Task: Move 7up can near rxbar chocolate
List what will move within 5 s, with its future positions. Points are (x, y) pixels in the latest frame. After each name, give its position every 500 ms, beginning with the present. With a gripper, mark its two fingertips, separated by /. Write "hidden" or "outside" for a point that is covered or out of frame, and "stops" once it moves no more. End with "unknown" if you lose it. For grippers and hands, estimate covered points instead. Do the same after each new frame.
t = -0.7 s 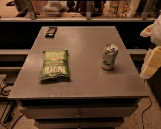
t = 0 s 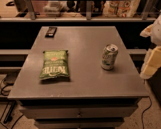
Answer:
green and silver 7up can: (110, 57) (110, 57) (110, 57) (110, 57) (110, 57) (110, 57) (109, 57) (109, 56) (107, 46) (105, 37) (99, 35)
robot gripper: (143, 76)/(141, 34) (131, 68)/(132, 34) (126, 67)/(127, 34) (124, 68)/(126, 33) (123, 70)/(124, 32) (116, 71)/(117, 36) (109, 66)/(110, 41) (103, 60)/(104, 45) (100, 50)/(101, 35) (97, 41)/(98, 25) (92, 38)/(93, 22)

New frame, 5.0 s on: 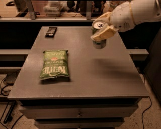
green and silver 7up can: (99, 35) (88, 27) (80, 22) (75, 21) (73, 23) (72, 26) (70, 30) (69, 29) (68, 29) (67, 29) (63, 28)
robot gripper: (92, 38)/(93, 22) (81, 29)/(83, 16) (72, 23)/(76, 11) (68, 21)/(72, 11) (66, 22)/(69, 13) (65, 25)/(68, 17) (63, 27)/(67, 21) (62, 27)/(66, 21) (61, 26)/(65, 20) (59, 26)/(64, 19) (51, 25)/(62, 15)

